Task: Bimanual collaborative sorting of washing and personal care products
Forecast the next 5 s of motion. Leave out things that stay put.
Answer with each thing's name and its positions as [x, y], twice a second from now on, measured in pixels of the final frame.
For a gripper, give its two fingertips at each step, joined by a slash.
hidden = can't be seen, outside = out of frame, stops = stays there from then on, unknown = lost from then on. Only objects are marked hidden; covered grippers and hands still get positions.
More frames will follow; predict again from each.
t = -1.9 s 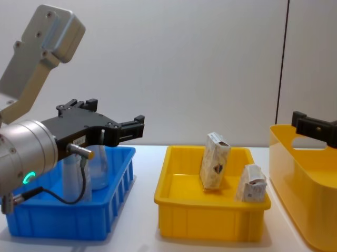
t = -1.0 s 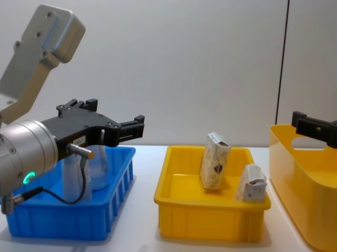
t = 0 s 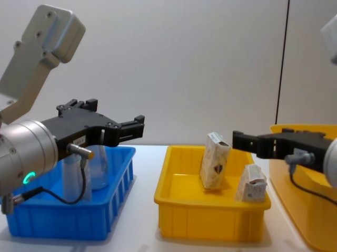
small white carton: [250, 194] [250, 194] [250, 194] [250, 194] [250, 194] [249, 194] [248, 193] [246, 192] [245, 186] [239, 171] [240, 139]
right gripper: [236, 139]/[286, 134] [227, 161]/[276, 159] [223, 171]/[271, 169] [223, 176]/[270, 173] [223, 178]/[269, 175] [229, 178]/[263, 176] [235, 177]/[255, 176] [237, 173]/[253, 172] [234, 165]/[250, 165] [225, 150]/[242, 149] [228, 115]/[245, 115]

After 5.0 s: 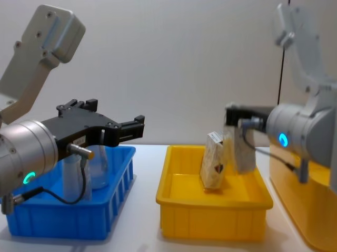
small white carton: [240, 139] [272, 97] [319, 96] [327, 153] hidden hidden hidden hidden hidden hidden hidden
left gripper: [93, 105]/[140, 123] [93, 105]/[140, 123] [93, 105]/[140, 123] [93, 105]/[140, 123] [93, 105]/[140, 123] [93, 105]/[140, 123] [93, 105]/[140, 123] [72, 108]/[121, 125] [52, 121]/[103, 136] [44, 138]/[94, 149] [47, 146]/[94, 156]
right gripper: [228, 115]/[245, 115] [262, 72]/[279, 72] [306, 68]/[323, 68] [321, 94]/[333, 94] [322, 110]/[336, 109] [303, 100]/[336, 98] [272, 82]/[321, 77] [258, 75]/[307, 69] [251, 71]/[299, 65] [249, 71]/[297, 64] [249, 70]/[296, 64]

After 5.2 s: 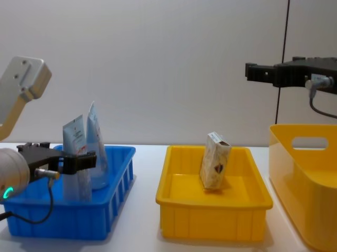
blue and white tube: [76, 168] [76, 168] [79, 168] [80, 157] [80, 147] [85, 129] [95, 101] [128, 82] [147, 80] [166, 79] [182, 78]
left gripper: [46, 148]/[93, 157] [50, 152]/[94, 162] [63, 154]/[94, 160] [68, 145]/[93, 149] [72, 136]/[92, 139] [80, 120]/[96, 121] [91, 92]/[107, 94] [125, 74]/[142, 77] [145, 72]/[160, 74] [165, 70]/[179, 72] [181, 69]/[194, 71]

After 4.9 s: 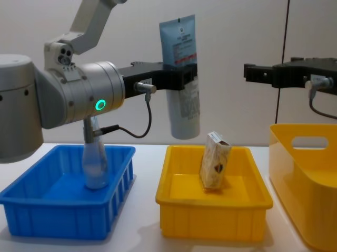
blue and white tube: [182, 77] [185, 79] [186, 79] [186, 79] [186, 79] [186, 79] [186, 79] [186, 79] [185, 80] [184, 82] [195, 78]
left gripper: [181, 69]/[194, 70] [184, 70]/[197, 71] [185, 70]/[198, 72] [185, 70]/[199, 72] [185, 70]/[199, 72] [185, 70]/[199, 72] [185, 70]/[199, 72] [185, 70]/[199, 72] [182, 70]/[201, 72] [174, 68]/[209, 72] [170, 68]/[213, 72]
right gripper: [247, 71]/[294, 64] [236, 76]/[281, 70] [221, 88]/[260, 81] [210, 101]/[243, 92] [197, 109]/[228, 98] [185, 116]/[214, 104] [176, 119]/[203, 106] [172, 117]/[196, 106] [172, 113]/[191, 105] [174, 110]/[187, 105] [186, 101]/[196, 98]

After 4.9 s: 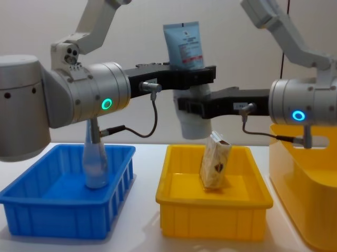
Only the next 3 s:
blue and white tube: [190, 80] [215, 69] [252, 61] [290, 67] [321, 88] [333, 117] [331, 155]
right gripper: [181, 104]/[191, 101] [206, 91]/[217, 89] [241, 83]/[254, 80] [280, 88]/[294, 86] [312, 107]/[328, 105] [325, 123]/[336, 120] [323, 126]/[336, 122]

